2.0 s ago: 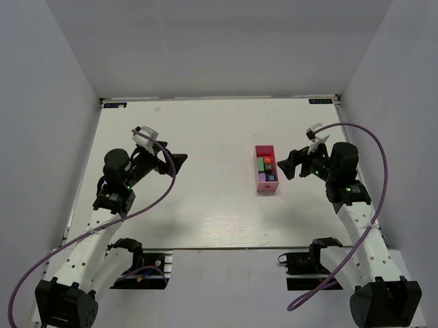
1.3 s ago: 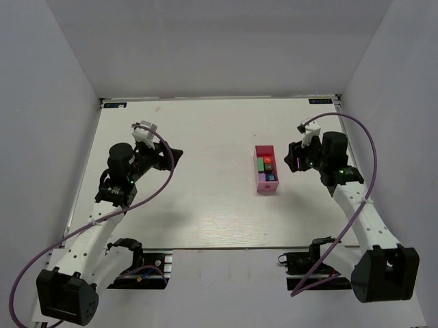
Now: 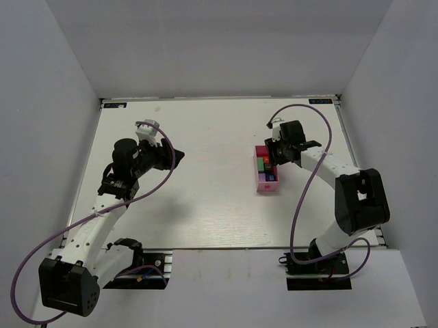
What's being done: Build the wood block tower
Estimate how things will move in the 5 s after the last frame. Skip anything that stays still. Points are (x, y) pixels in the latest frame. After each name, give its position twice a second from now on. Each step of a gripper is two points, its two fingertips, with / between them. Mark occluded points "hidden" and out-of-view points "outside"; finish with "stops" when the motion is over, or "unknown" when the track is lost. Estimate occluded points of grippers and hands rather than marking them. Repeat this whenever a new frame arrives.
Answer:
pink open box: (266, 169) (266, 169) (267, 170) (268, 168) (271, 159) (274, 149) (271, 151) (270, 154) (268, 157) (259, 161) (259, 162)
red cube: (268, 160) (268, 160) (265, 161) (263, 158) (258, 150) hidden hidden hidden hidden hidden hidden
dark blue cube: (271, 178) (271, 178) (277, 178) (276, 178) hidden hidden hidden hidden hidden (245, 179) hidden
purple cube: (261, 178) (261, 178) (268, 180) (269, 177) (272, 172) hidden hidden hidden hidden hidden hidden
right gripper: (268, 158)/(276, 165) (270, 160)/(277, 165) (270, 161)/(277, 165) (269, 159)/(276, 163) (269, 155)/(276, 159) (267, 151)/(275, 154) (264, 146)/(269, 155) (265, 145)/(267, 155) (264, 142)/(265, 152) (247, 148)/(270, 155) (234, 174)/(268, 161)

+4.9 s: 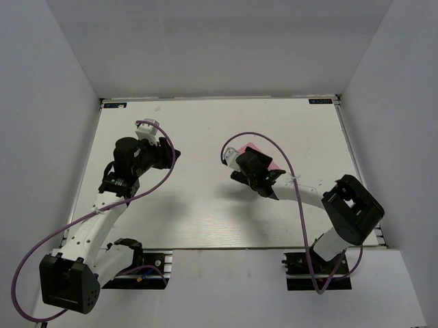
pink open box: (259, 161) (258, 164) (258, 165) (258, 165) (258, 165) (258, 165) (258, 165) (258, 165) (260, 163) (265, 158) (267, 150)
right gripper: (233, 176)/(270, 159) (239, 164)/(261, 171) (244, 158)/(259, 176) (247, 157)/(261, 176) (247, 156)/(262, 176) (248, 156)/(262, 175) (246, 154)/(259, 171) (247, 155)/(259, 170) (248, 154)/(260, 169) (252, 150)/(264, 166) (254, 146)/(268, 159)

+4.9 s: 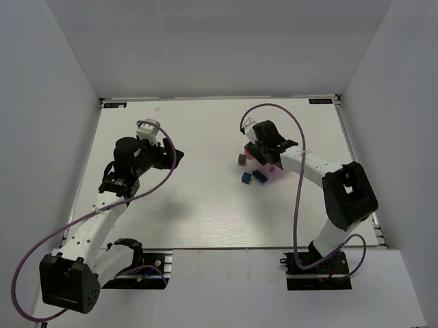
pink open box: (266, 152) (270, 145) hidden (311, 138) (297, 146) (290, 148) (292, 146) (298, 146) stops
olive-gray cube: (242, 159) (207, 170) stops
long dark blue block: (260, 176) (253, 185) stops
purple cube: (272, 169) (262, 179) stops
left gripper: (183, 154)/(174, 168) (184, 154)/(174, 168) (184, 154)/(174, 169) (185, 155)/(174, 169) (185, 155)/(175, 169) (185, 155)/(175, 169) (185, 155)/(175, 169) (185, 155)/(175, 169) (184, 155)/(174, 168) (190, 157)/(180, 168) (201, 161)/(193, 170)
right gripper: (248, 148)/(264, 164) (269, 139)/(279, 146) (267, 133)/(278, 149) (291, 135)/(300, 144) (295, 144)/(306, 146) (289, 145)/(302, 147) (290, 144)/(306, 147) (296, 142)/(313, 143) (310, 136)/(319, 142) (293, 141)/(303, 153) (270, 158)/(281, 168)

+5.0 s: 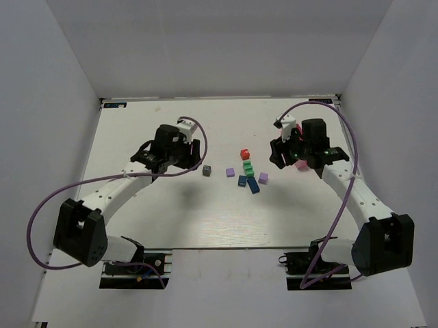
olive-gray cube: (207, 171) (207, 171) (207, 171) (207, 171) (207, 171) (207, 171) (212, 166) (219, 160) stops
left gripper: (201, 160)/(192, 169) (208, 168)/(199, 171) (215, 172)/(205, 172) (217, 172)/(204, 171) (216, 173)/(202, 171) (215, 173)/(202, 171) (219, 167)/(208, 166) (225, 161)/(215, 159) (226, 159)/(215, 158) stops

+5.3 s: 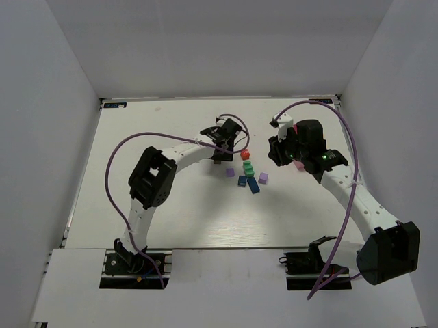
red cube: (245, 154) (245, 154) (245, 154) (245, 154) (245, 154) (245, 154) (245, 154) (238, 156) (233, 158) (230, 159) (228, 160)
left gripper: (231, 161)/(213, 159) (213, 162)/(204, 172) (211, 160)/(201, 181) (206, 156)/(198, 181) stops
right gripper: (269, 156)/(279, 165) (258, 159)/(268, 167) (244, 151)/(253, 155) (239, 151)/(248, 152) (240, 154)/(249, 153) (240, 156)/(249, 154) (241, 156)/(249, 153) (234, 157)/(243, 156) (229, 157)/(238, 159) (227, 157)/(235, 161) (225, 157)/(232, 163)

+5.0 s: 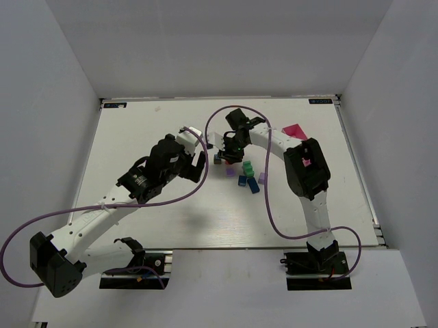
dark blue cube: (242, 181) (242, 181) (242, 181) (242, 181) (242, 181) (242, 181) (242, 181) (242, 181) (242, 181) (241, 178) (240, 172)
right gripper: (225, 157)/(232, 163) (224, 157)/(231, 162) (224, 156)/(231, 162) (222, 157)/(230, 166) (228, 156)/(236, 167) (240, 160)/(249, 168) (243, 166)/(252, 173) (240, 172)/(248, 179) (238, 178)/(245, 185) (237, 175)/(243, 183) (236, 168)/(242, 176)

